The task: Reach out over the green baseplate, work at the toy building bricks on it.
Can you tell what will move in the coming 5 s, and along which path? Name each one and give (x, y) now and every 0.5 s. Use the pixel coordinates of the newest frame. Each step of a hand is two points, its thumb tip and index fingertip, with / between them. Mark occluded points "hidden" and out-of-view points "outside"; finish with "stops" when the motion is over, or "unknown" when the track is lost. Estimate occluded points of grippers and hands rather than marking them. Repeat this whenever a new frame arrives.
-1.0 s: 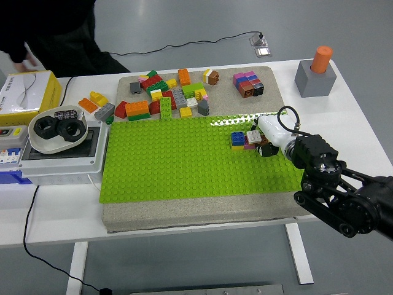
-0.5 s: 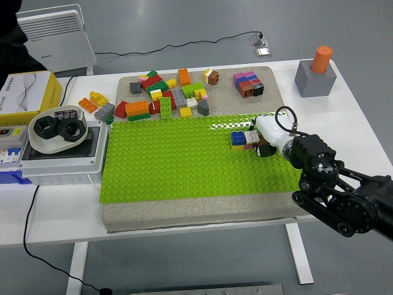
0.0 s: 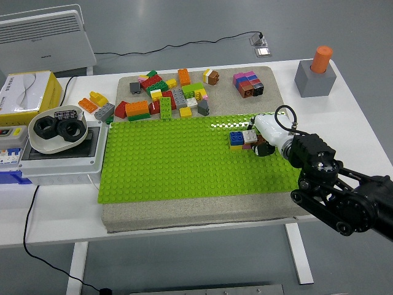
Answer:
white and black robot hand: (252, 146)/(249, 128) (251, 147)/(247, 130) (251, 147)/(247, 130) (251, 147)/(247, 129) (250, 146)/(246, 128) (249, 146)/(246, 126) (245, 148)/(250, 113) (241, 150)/(254, 122) (238, 151)/(254, 132) (236, 151)/(252, 131) (233, 153)/(249, 132)

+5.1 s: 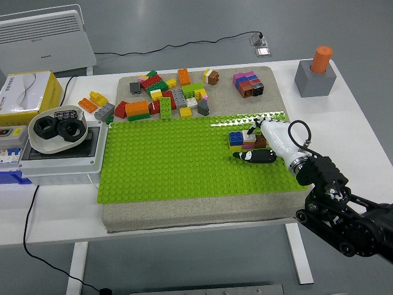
white and black robot hand: (233, 154)/(248, 133) (233, 155)/(248, 134) (233, 157)/(247, 135) (233, 157)/(247, 135) (233, 155)/(247, 132) (235, 139)/(250, 117) (254, 120)/(270, 100) (319, 79)/(325, 80) (354, 75)/(354, 83) (349, 85)/(348, 95) (333, 93)/(339, 93)

